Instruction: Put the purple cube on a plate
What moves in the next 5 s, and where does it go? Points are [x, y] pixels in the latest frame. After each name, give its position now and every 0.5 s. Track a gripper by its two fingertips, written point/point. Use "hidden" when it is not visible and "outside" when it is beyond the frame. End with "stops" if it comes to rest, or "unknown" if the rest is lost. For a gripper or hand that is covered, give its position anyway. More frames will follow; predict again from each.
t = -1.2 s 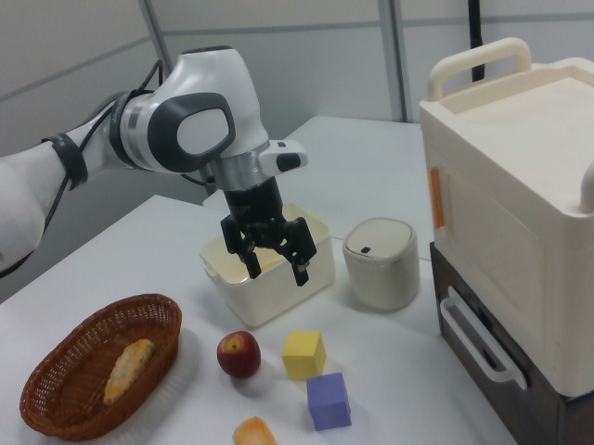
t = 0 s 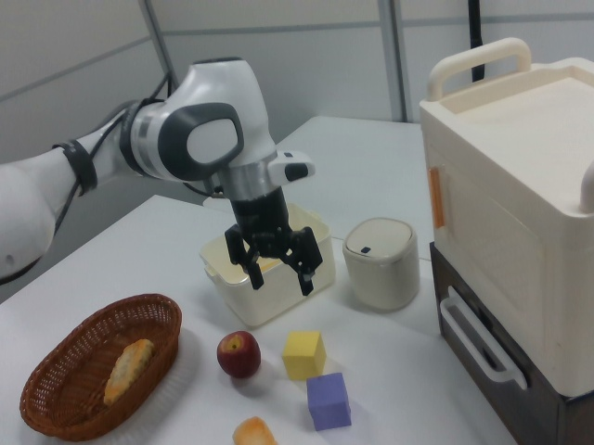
purple cube: [329, 401] [329, 401] [329, 401] [329, 401] [329, 401] [329, 401] [331, 401] [334, 400] [332, 386] hidden hidden
gripper: [307, 293]/[262, 288] [315, 327]/[269, 322] [325, 340]/[280, 337] [325, 344]/[281, 340] [325, 351]/[279, 348] [341, 379]/[290, 377] [354, 410]/[303, 409] [352, 408]/[314, 409] [346, 394]/[315, 393] outside outside

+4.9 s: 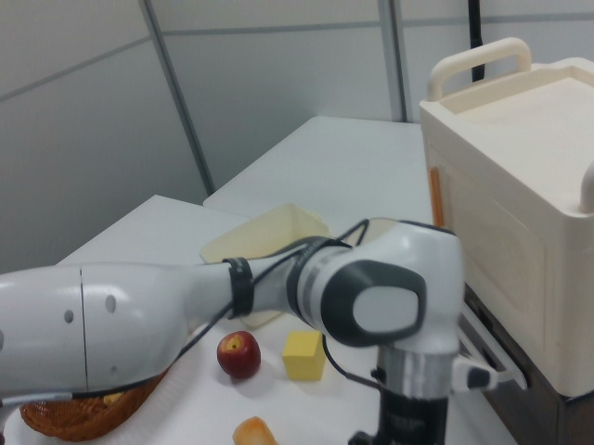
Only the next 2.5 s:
gripper: outside outside outside [357, 354]/[293, 356] [306, 309]/[253, 301] [305, 290]/[261, 277]

